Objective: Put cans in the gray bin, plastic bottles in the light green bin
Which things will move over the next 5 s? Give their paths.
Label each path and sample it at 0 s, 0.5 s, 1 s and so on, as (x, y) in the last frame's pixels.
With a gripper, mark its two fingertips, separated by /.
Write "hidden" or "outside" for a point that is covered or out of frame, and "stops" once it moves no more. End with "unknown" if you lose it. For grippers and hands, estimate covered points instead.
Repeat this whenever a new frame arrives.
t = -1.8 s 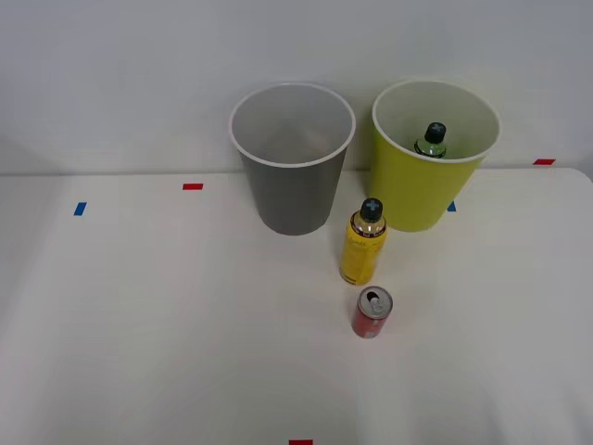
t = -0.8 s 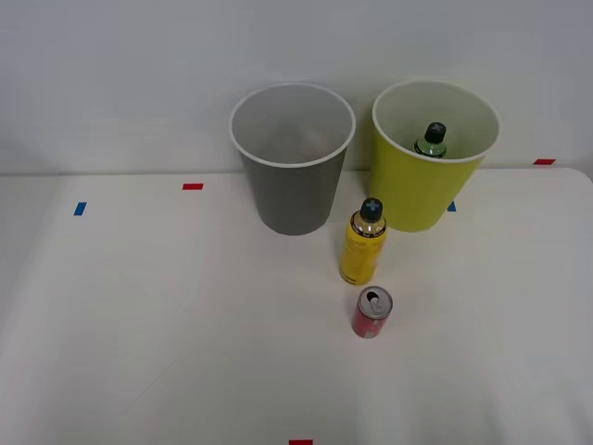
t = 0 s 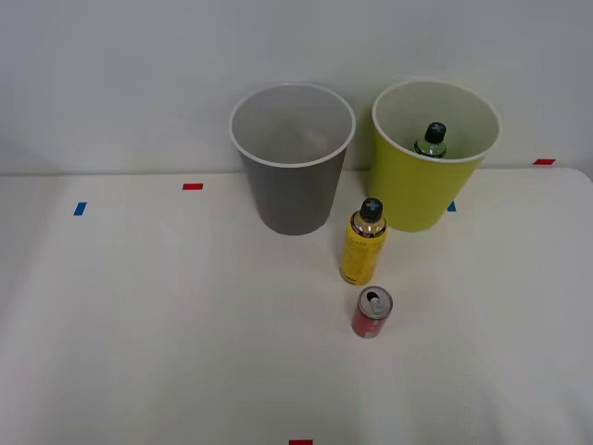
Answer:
robot's right gripper: outside outside outside outside outside outside outside/(547, 440) (430, 415)/(498, 398) (378, 364)/(439, 345) (343, 320)/(400, 304) (341, 302)/(395, 289)

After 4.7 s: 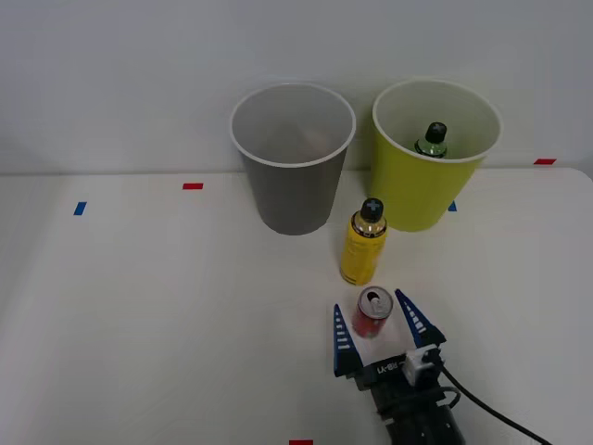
red soda can: (372, 312) (372, 312) (372, 312) (374, 312) (380, 313) (383, 275) (360, 181) (322, 105) (303, 63) (304, 55) (304, 55)
robot's right gripper: (340, 311)/(396, 296) (341, 300)/(394, 287) (342, 301)/(394, 289) (362, 295)/(373, 293) (371, 297)/(372, 296) (378, 258)/(380, 258) (360, 154)/(362, 154) (312, 68)/(314, 69) (297, 37)/(299, 37) (297, 33)/(299, 33) (287, 33)/(310, 32)

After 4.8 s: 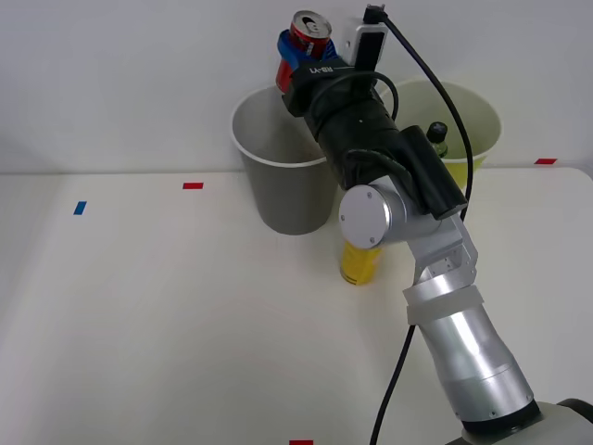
robot's right gripper: (296, 33)/(300, 33) (271, 33)/(324, 32) (265, 32)/(329, 31) (264, 25)/(329, 25) outside/(340, 1) (346, 57)/(411, 58) (452, 189)/(522, 187) (528, 306)/outside (561, 373)/outside (583, 426)/outside outside

